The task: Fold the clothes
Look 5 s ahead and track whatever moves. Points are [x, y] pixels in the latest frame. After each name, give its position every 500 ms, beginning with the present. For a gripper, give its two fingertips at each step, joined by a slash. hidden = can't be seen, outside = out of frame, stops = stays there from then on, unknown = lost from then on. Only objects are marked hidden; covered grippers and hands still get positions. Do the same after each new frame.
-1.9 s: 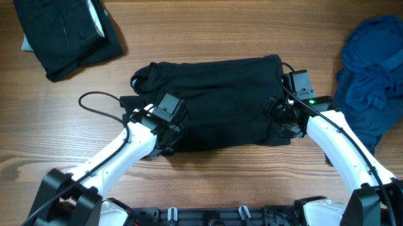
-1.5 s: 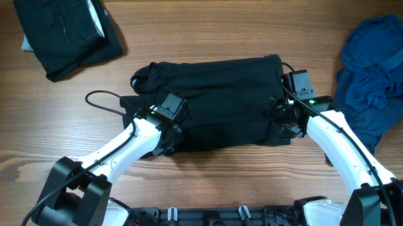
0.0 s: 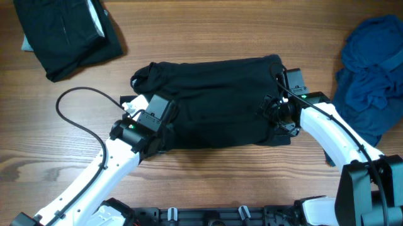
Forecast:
robot's left gripper: [159, 128]/[159, 127] [150, 125]/[170, 112] [136, 145]/[164, 130] [132, 144]/[160, 129] [125, 136]/[152, 120] [131, 147]/[158, 132] [130, 153]/[157, 138] [122, 158]/[148, 141] [112, 161]/[136, 141] [112, 161]/[136, 141] [102, 165]/[123, 143]
robot's right gripper: [262, 111]/[285, 124] [261, 112]/[284, 125] [261, 112]/[284, 125] [261, 109]/[284, 121] [264, 110]/[292, 122] [260, 117]/[277, 126] [264, 126]/[268, 128] [270, 134]/[270, 134] [280, 133]/[280, 133] stops

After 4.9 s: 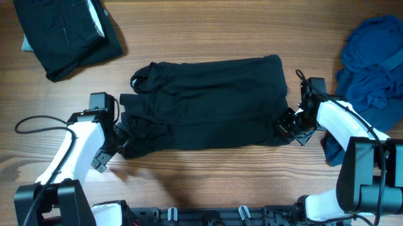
black shirt: [208, 105] [211, 107] [221, 109] [223, 109] stops
robot's left gripper: [103, 165]/[125, 142] [102, 165]/[124, 142] [102, 166]/[124, 144] [94, 141]/[118, 118] [124, 101]/[150, 84] [149, 73]/[174, 58] [156, 69]/[178, 57] [155, 84]/[177, 74] stops
robot's right gripper: [281, 135]/[281, 135] [291, 136]/[291, 136] [302, 137]/[304, 138] [299, 115]/[318, 129] [267, 74]/[294, 82] [270, 38]/[299, 44] [280, 37]/[309, 44] [278, 43]/[305, 50] [276, 47]/[303, 53] [276, 55]/[301, 60] [275, 55]/[299, 60]

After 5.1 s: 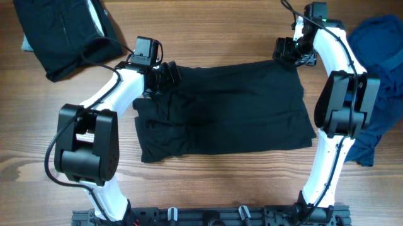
robot's left gripper: [155, 86]/[178, 76] [155, 85]/[178, 75] [161, 82]/[172, 78] [165, 80]/[169, 78] [164, 80]/[168, 78] [154, 77]/[172, 73] [161, 82]/[176, 79] [171, 81]/[171, 81] [171, 82]/[171, 82] [168, 78]/[169, 78] [164, 79]/[164, 79]
robot's right gripper: [275, 57]/[299, 61] [277, 57]/[297, 61] [282, 60]/[291, 62] [287, 62]/[288, 63] [288, 63]/[289, 64] [289, 64]/[289, 64] [289, 64]/[289, 64] [289, 65]/[289, 65] [291, 64]/[291, 65] [296, 61]/[296, 61] [299, 63]/[300, 63]

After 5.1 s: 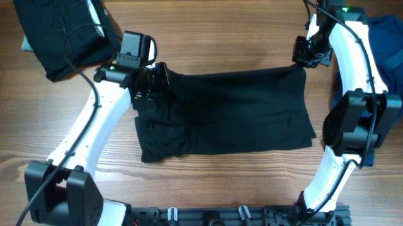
black shirt: [224, 114] [223, 119] [222, 120] [222, 120] [222, 120] [222, 120] [222, 120] [221, 120] [221, 120] [219, 120] [214, 120]
robot's left gripper: [163, 79]/[163, 79] [160, 95]/[161, 95] [158, 103]/[161, 102] [156, 108]/[164, 105] [154, 108]/[165, 105] [163, 111]/[186, 108] [193, 112]/[197, 111] [208, 116]/[208, 116] [207, 123]/[207, 123] [194, 122]/[195, 122] [186, 120]/[187, 120]
robot's right gripper: [299, 65]/[300, 65] [301, 77]/[301, 77] [304, 89]/[305, 89] [300, 88]/[312, 91] [302, 89]/[315, 91] [276, 89]/[289, 91] [273, 96]/[273, 96] [265, 111]/[265, 111] [268, 110]/[268, 110] [280, 115]/[280, 115] [287, 115]/[287, 115]

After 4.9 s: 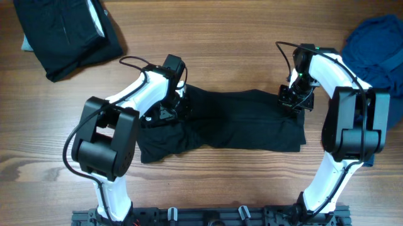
black shirt: [215, 120] [211, 119] [207, 118] [206, 118] [206, 118] [205, 118] [205, 118] [205, 118] [206, 118] [207, 118] [209, 118]
robot's left gripper: [186, 120]/[187, 120] [184, 120]/[186, 119] [174, 116]/[177, 115] [166, 108]/[181, 107] [195, 123]/[200, 123] [185, 140]/[191, 140] [182, 140]/[186, 140] [172, 135]/[177, 135] [163, 134]/[168, 133] [155, 141]/[161, 139] [153, 144]/[159, 141]
robot's right gripper: [286, 115]/[286, 115] [296, 99]/[297, 99] [306, 89]/[306, 89] [295, 83]/[295, 83] [245, 116]/[245, 116] [245, 131]/[246, 131] [253, 135]/[254, 136] [259, 133]/[260, 133] [262, 135]/[262, 135] [262, 133]/[263, 134] [271, 129]/[272, 130]

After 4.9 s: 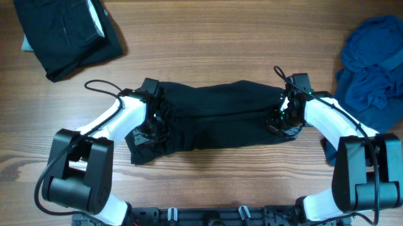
robot's left gripper: [154, 144]/[160, 142] [152, 144]/[158, 141] [147, 146]/[154, 143] [141, 144]/[150, 140] [136, 139]/[149, 134] [129, 136]/[158, 125] stops
robot's right gripper: [270, 130]/[271, 130] [271, 128]/[273, 129] [273, 129]/[274, 129] [283, 123]/[284, 124] [276, 107]/[304, 115] [282, 100]/[307, 106] [279, 105]/[302, 111] [277, 106]/[300, 112] [273, 108]/[295, 114] [265, 111]/[287, 116] [267, 117]/[275, 120]

